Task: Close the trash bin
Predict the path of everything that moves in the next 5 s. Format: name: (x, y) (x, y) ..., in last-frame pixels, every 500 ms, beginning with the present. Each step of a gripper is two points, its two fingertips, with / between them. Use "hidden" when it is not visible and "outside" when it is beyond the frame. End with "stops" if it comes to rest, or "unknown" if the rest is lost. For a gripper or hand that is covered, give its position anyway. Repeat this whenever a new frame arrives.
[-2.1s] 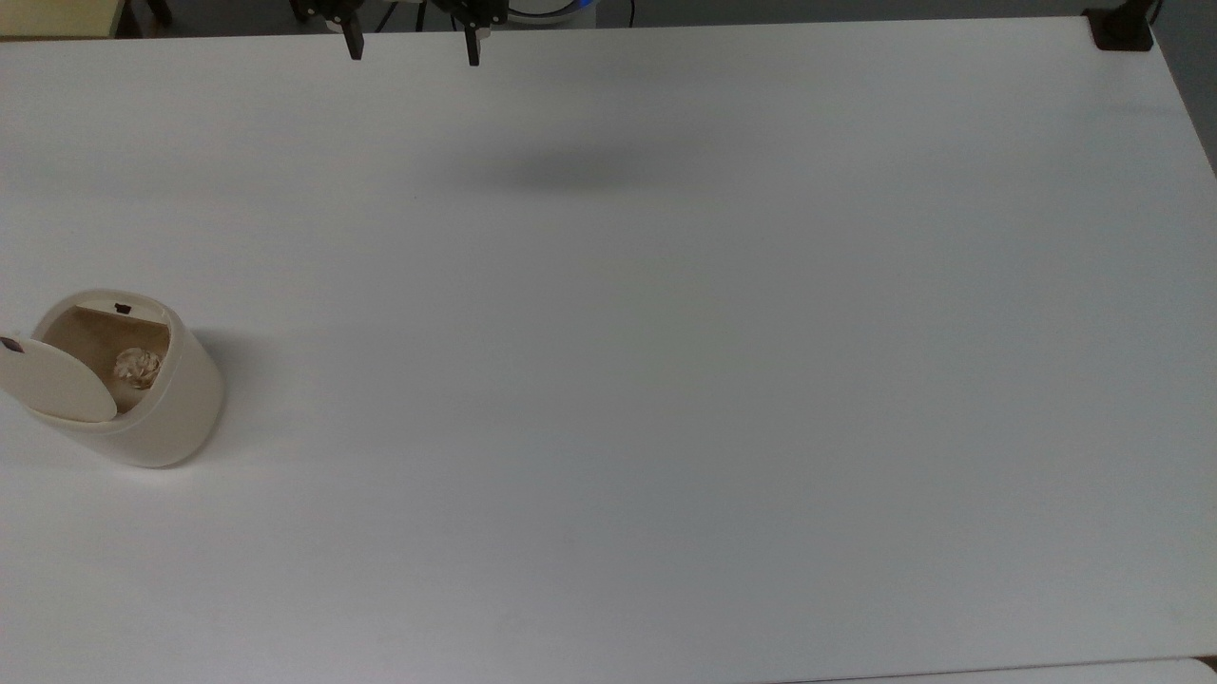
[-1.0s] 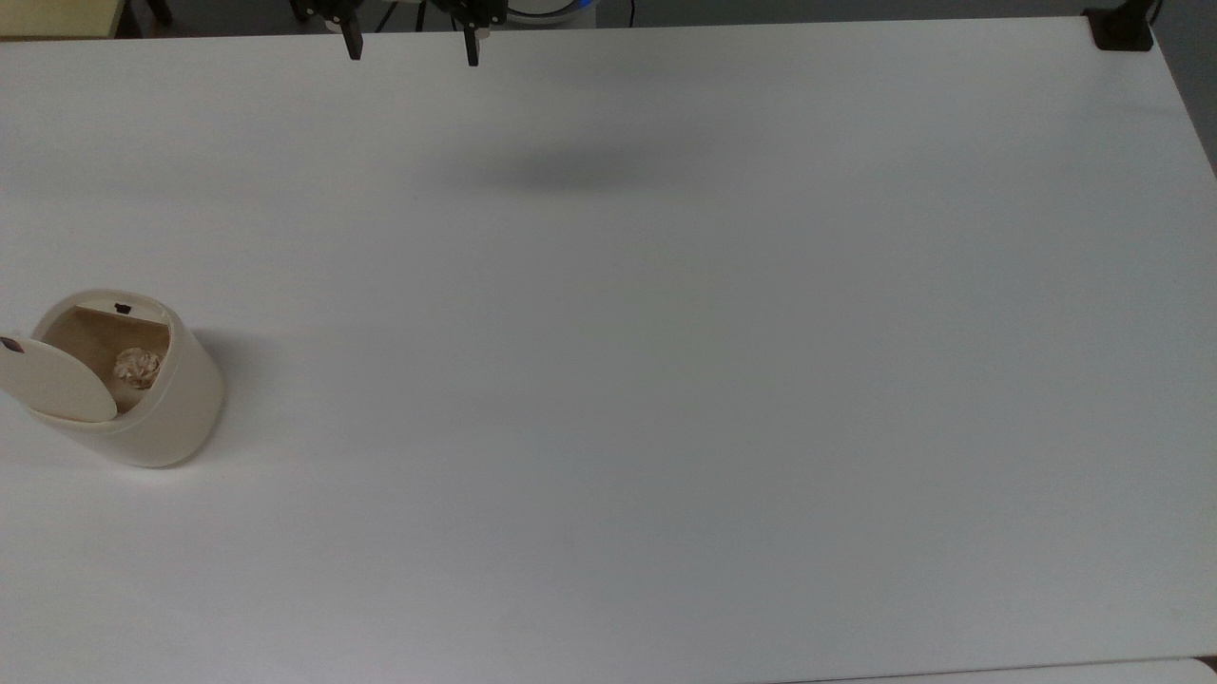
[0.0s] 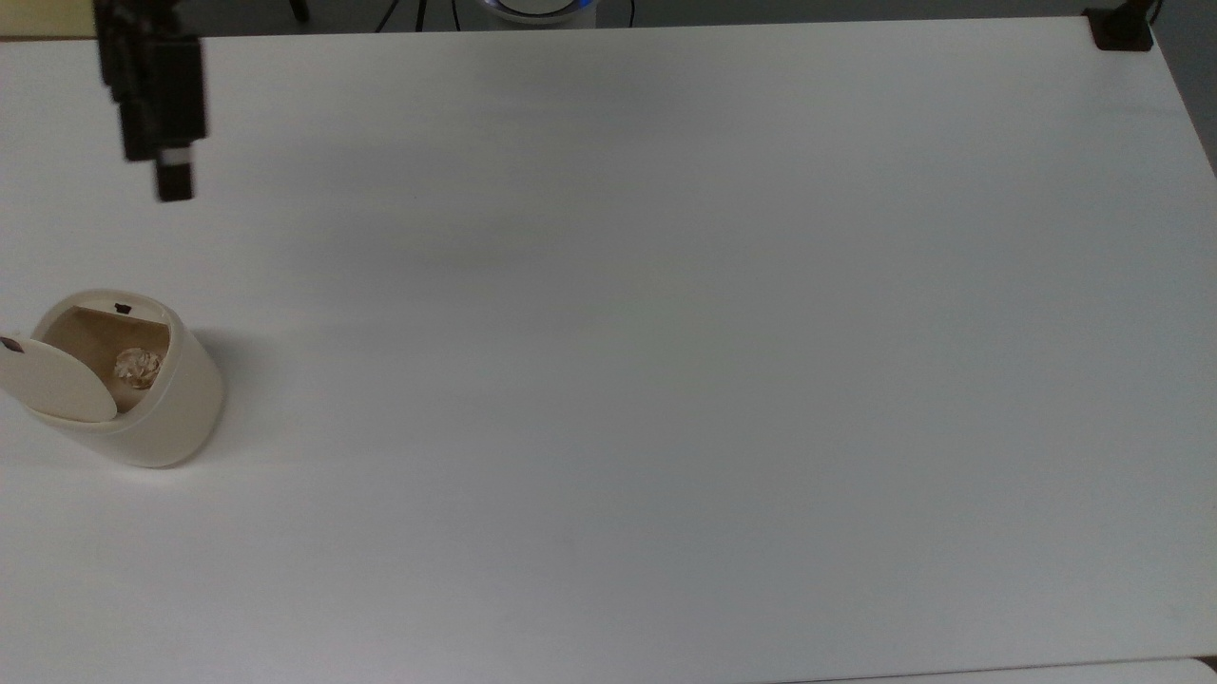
gripper: (141, 154)/(172, 187) outside outside outside outside outside outside (19, 350)/(19, 351) (51, 350)/(50, 351) (85, 356)/(85, 357) (112, 360)/(111, 361)

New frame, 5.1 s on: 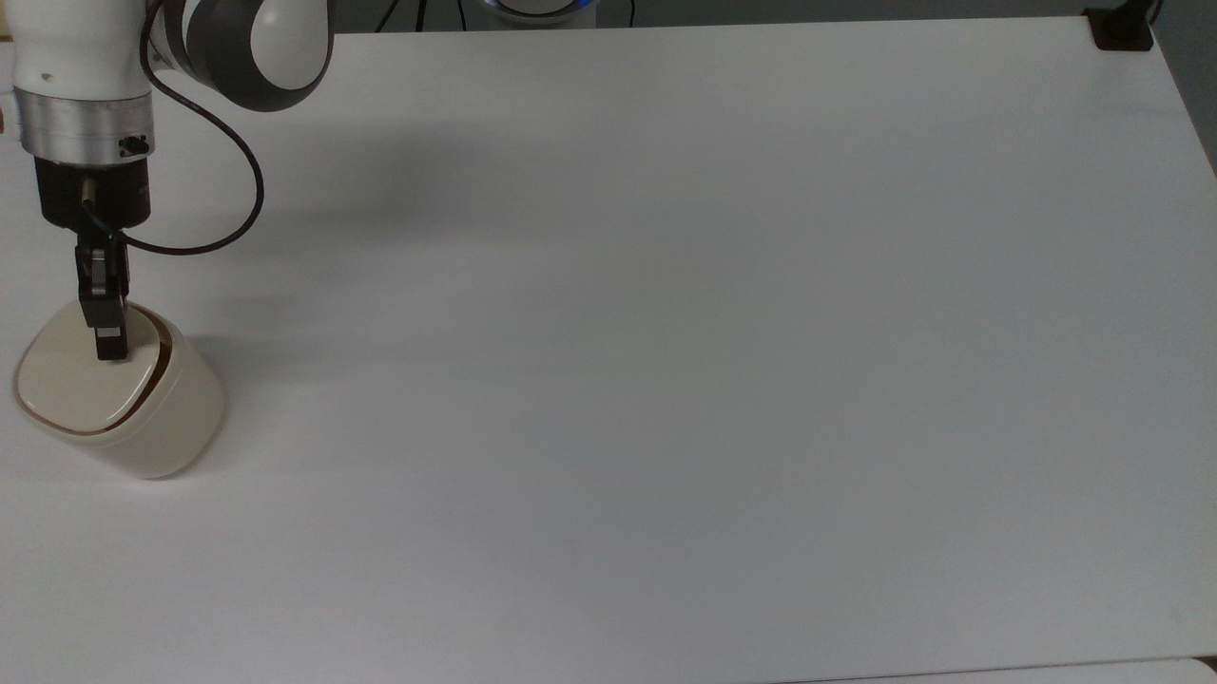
gripper: (112, 360)/(112, 360) (129, 350)/(129, 350) (134, 347)/(135, 347) (136, 347)/(136, 347) (136, 347)/(136, 347) (121, 323)/(121, 324) (180, 213)/(180, 214) (372, 86)/(378, 91) (462, 70)/(473, 76) (436, 76)/(451, 77) (402, 44)/(477, 40)

